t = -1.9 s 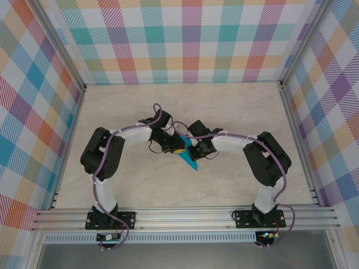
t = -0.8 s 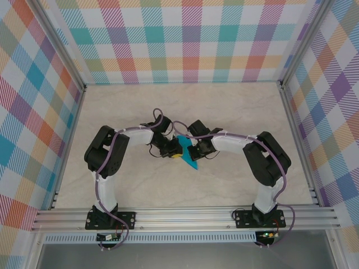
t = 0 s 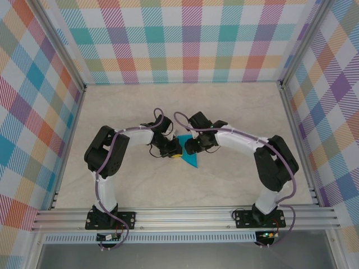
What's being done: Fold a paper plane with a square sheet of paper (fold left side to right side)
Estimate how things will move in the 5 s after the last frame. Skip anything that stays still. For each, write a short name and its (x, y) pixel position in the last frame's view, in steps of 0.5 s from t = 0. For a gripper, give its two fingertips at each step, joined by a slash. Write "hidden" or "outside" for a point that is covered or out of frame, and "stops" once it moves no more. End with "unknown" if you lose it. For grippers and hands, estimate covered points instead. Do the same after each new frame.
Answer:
robot's left gripper: (181, 156)/(182, 156) (181, 156)/(182, 156) (181, 156)/(182, 156) (181, 156)/(182, 156) (181, 156)/(182, 156) (181, 156)/(182, 156) (181, 156)/(182, 156) (180, 154)/(180, 154) (187, 158)/(188, 158) (189, 163)/(190, 163) (190, 163)/(190, 163)
robot's right gripper: (189, 150)/(197, 147) (185, 164)/(189, 164) (188, 166)/(191, 166) (188, 168)/(192, 168) (193, 170)/(193, 170) (199, 176)/(199, 176) (194, 166)/(194, 166) stops

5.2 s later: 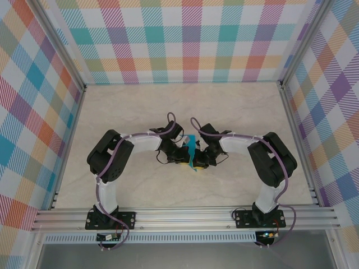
robot's left gripper: (189, 163)/(189, 163) (187, 161)/(187, 161) (177, 153)/(177, 153) (169, 144)/(172, 143) (172, 148)/(179, 145) (180, 148)/(186, 145) (183, 146)/(186, 145) (185, 144)/(187, 143) stops
robot's right gripper: (195, 168)/(195, 168) (195, 168)/(195, 168) (195, 168)/(195, 168) (194, 162)/(201, 163) (195, 153)/(204, 152) (196, 154)/(206, 153) (197, 148)/(210, 145) (186, 163)/(198, 156) (186, 162)/(197, 156) (188, 161)/(196, 157) (191, 159)/(193, 158)

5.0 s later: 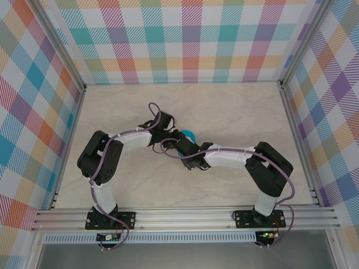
robot's left gripper: (183, 144)/(186, 142) (175, 140)/(182, 135) (166, 138)/(172, 132) (177, 149)/(181, 146) (186, 151)/(189, 149) (186, 152)/(190, 150) (186, 149)/(188, 148) (185, 152)/(189, 150) stops

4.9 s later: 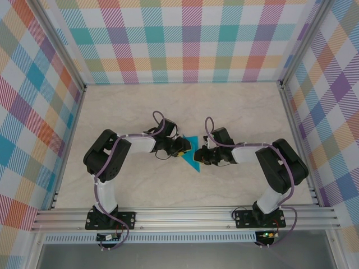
robot's left gripper: (186, 152)/(191, 149) (186, 152)/(191, 150) (186, 152)/(191, 150) (186, 152)/(191, 150) (186, 152)/(191, 150) (186, 152)/(191, 150) (186, 152)/(191, 150) (186, 152)/(191, 150) (186, 152)/(191, 150) (191, 143)/(193, 142) (193, 144)/(195, 143)
robot's right gripper: (193, 159)/(195, 159) (193, 158)/(196, 160) (196, 147)/(201, 150) (193, 146)/(197, 149) (194, 148)/(195, 148) stops

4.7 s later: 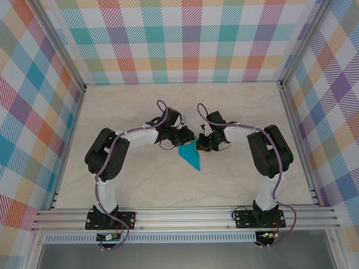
robot's right gripper: (197, 150)/(197, 150) (197, 150)/(197, 150) (196, 149)/(197, 149) (194, 141)/(198, 141) (190, 160)/(193, 160) (192, 162)/(194, 162) (193, 163)/(195, 164) (194, 165)/(196, 165) (194, 167)/(196, 167) stops

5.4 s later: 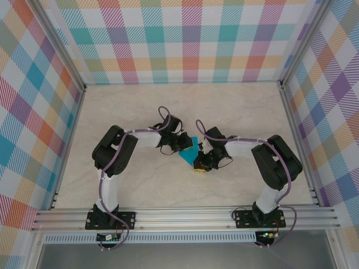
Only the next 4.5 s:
robot's left gripper: (191, 147)/(192, 146) (191, 147)/(192, 146) (191, 147)/(192, 146) (191, 147)/(192, 146) (190, 147)/(192, 146) (194, 156)/(195, 156) (196, 158)/(197, 157) (195, 155)/(196, 155) (192, 142)/(192, 141) (187, 131)/(187, 131)

